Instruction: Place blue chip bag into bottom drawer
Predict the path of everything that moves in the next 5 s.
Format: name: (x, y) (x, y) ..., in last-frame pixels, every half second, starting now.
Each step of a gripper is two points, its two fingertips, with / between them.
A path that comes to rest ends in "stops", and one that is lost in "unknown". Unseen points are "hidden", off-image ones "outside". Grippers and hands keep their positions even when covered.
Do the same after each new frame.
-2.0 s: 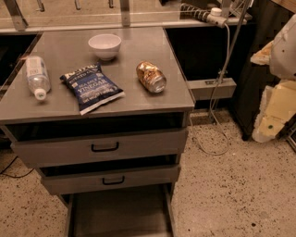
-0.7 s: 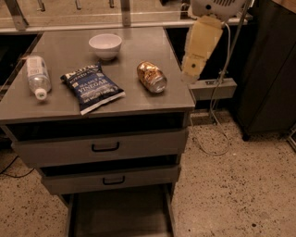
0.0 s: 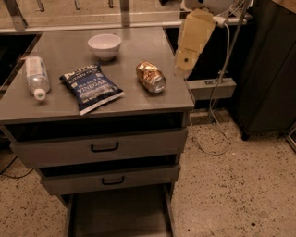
robot gripper: (181, 76)/(177, 68) (156, 80)/(152, 71) (121, 82)/(117, 72) (115, 82)/(111, 72) (106, 84)/(103, 74) (98, 87)/(96, 77) (97, 91)/(95, 80) (94, 90)/(93, 80) (95, 93)/(93, 83) (96, 95)/(94, 85) (96, 97)/(95, 87)

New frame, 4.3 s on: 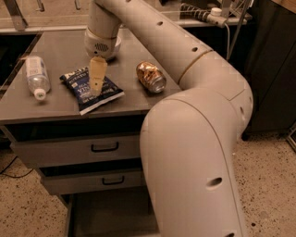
blue chip bag: (92, 88) (92, 88) (92, 88) (92, 87) (91, 85) (91, 84) (91, 81) (90, 75) (89, 83) (91, 97) (91, 98)
robot gripper: (95, 94)/(94, 84) (96, 96)/(95, 86) (97, 98)/(96, 88) (97, 98)/(96, 90) (97, 97)/(96, 91) (97, 96)/(96, 92) (97, 93)/(96, 89) (96, 88)/(95, 85) (94, 98)/(93, 95) (96, 112)/(95, 109) (96, 113)/(95, 110)

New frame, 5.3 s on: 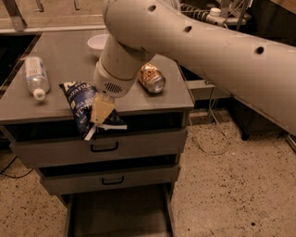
blue chip bag: (91, 110) (93, 141) (94, 156) (91, 171) (86, 207) (83, 232) (84, 235) (90, 235) stops
robot gripper: (95, 125)/(94, 122) (96, 157)/(95, 154) (96, 171)/(95, 169) (92, 188)/(91, 186) (85, 219)/(84, 218) (82, 235)/(81, 235) (84, 235)/(83, 235) (88, 235)/(87, 235) stops

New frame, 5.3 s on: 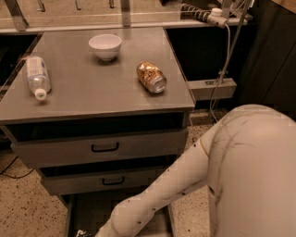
blue chip bag: (92, 235) (96, 235) (101, 235) (103, 235) (101, 235) (105, 232) (107, 227) (108, 226) (107, 225) (106, 224) (105, 223)
robot gripper: (88, 235)/(87, 235) (92, 235)/(91, 235) (96, 235)/(95, 235) (99, 235)/(98, 235) (97, 235)/(96, 235) (101, 235)/(100, 235) (105, 235)/(104, 234) (106, 235)/(105, 233) (106, 234)/(105, 232) (105, 233)/(104, 231) (104, 231)/(103, 230)

